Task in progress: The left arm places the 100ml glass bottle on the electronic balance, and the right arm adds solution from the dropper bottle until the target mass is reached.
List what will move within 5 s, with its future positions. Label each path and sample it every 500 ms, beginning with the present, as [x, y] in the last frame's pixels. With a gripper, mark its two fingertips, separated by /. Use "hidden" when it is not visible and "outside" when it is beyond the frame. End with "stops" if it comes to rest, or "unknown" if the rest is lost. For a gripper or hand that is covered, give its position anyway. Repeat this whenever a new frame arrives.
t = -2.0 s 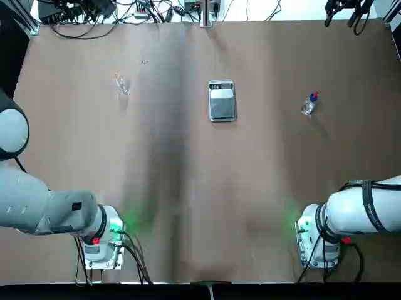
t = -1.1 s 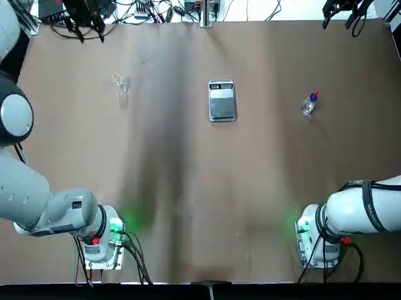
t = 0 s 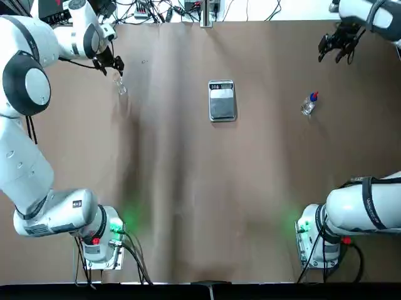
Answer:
clear glass bottle: [120, 84] [120, 84] [120, 84] [120, 83] [123, 74] [144, 62] [174, 64] [193, 71] [205, 78] [215, 84] [219, 90]
left gripper: [106, 76]/[122, 76] [111, 80]/[125, 80] [113, 81]/[123, 81] [114, 80]/[122, 80] [117, 71]/[126, 70] [139, 60]/[148, 59] [169, 62]/[179, 61] [188, 70]/[199, 69] [200, 78]/[210, 76] [211, 84]/[221, 82] [214, 91]/[224, 89]
right gripper: [320, 61]/[336, 62] [316, 77]/[327, 78] [314, 87]/[323, 88] [314, 92]/[320, 93] stops

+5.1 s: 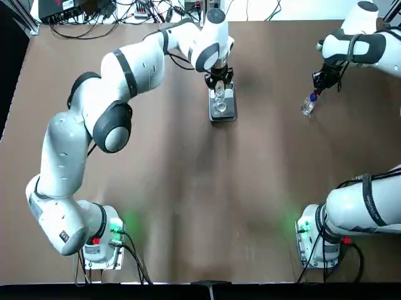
glass dropper with red bulb: [311, 101] [311, 101] [314, 98] [316, 95] [318, 91] [321, 88] [323, 83] [325, 78] [323, 73] [316, 70] [304, 68]
left gripper: [215, 92]/[225, 90] [215, 94]/[225, 92] [204, 76]/[216, 72] [192, 57]/[207, 50] [175, 37]/[193, 27] [118, 18]/[140, 13] [82, 18]/[105, 16] [76, 20]/[98, 19] stops
right gripper: [315, 94]/[318, 95] [315, 94]/[318, 94] [317, 90]/[321, 91] [319, 86]/[323, 87] [322, 82]/[326, 83] [324, 78]/[328, 79] [327, 73]/[331, 74] [329, 67]/[333, 68] [327, 62]/[331, 63] [320, 58]/[325, 59] [309, 56]/[313, 57]

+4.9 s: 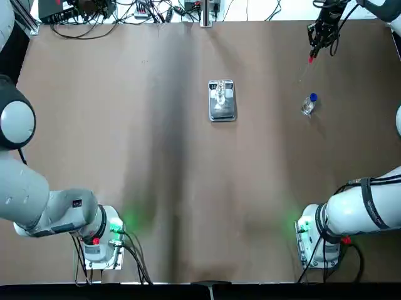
glass dropper with red bulb: [306, 69] [296, 67] [286, 64] [275, 63] [263, 64] [249, 65] [237, 67] [228, 69] [225, 74] [223, 77] [222, 78]
right gripper: [310, 56]/[315, 58] [300, 54]/[304, 55] [290, 52]/[293, 53] [279, 50]/[283, 51] [265, 51]/[269, 52] [251, 53]/[255, 54] [238, 54]/[242, 55] [229, 57]/[233, 58] [226, 62]/[229, 63] [224, 66]/[228, 67] [224, 67]/[226, 68]

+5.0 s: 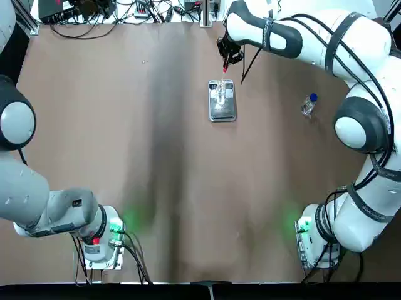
glass dropper with red bulb: [222, 78] [222, 78] [222, 78] [223, 78] [224, 76] [231, 67] [273, 51] [300, 63] [313, 71] [317, 76] [322, 81]
right gripper: [224, 67]/[226, 68] [224, 67]/[226, 68] [224, 67]/[226, 68] [224, 67]/[226, 68] [226, 65]/[228, 66] [233, 56]/[236, 56] [276, 38]/[279, 39] [306, 52]/[309, 53] [319, 60]/[322, 61] [324, 65]/[327, 67] [329, 71]/[331, 73]

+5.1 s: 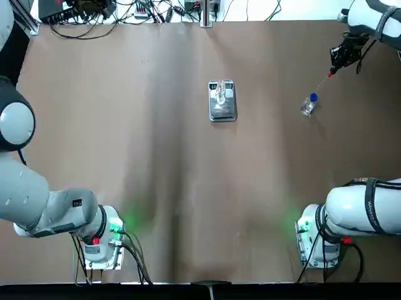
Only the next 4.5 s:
glass dropper with red bulb: [323, 82] [322, 88] [320, 90] [319, 91] [317, 93] [316, 94] [315, 96] [314, 98] [312, 100] [311, 101]
right gripper: [330, 73]/[333, 74] [329, 78]/[331, 80] [327, 80]/[330, 82] [325, 82]/[329, 84] [323, 84]/[327, 85] [322, 85]/[325, 86] [320, 86]/[324, 88] [319, 82]/[326, 84] [318, 76]/[331, 76] [318, 49]/[337, 50]

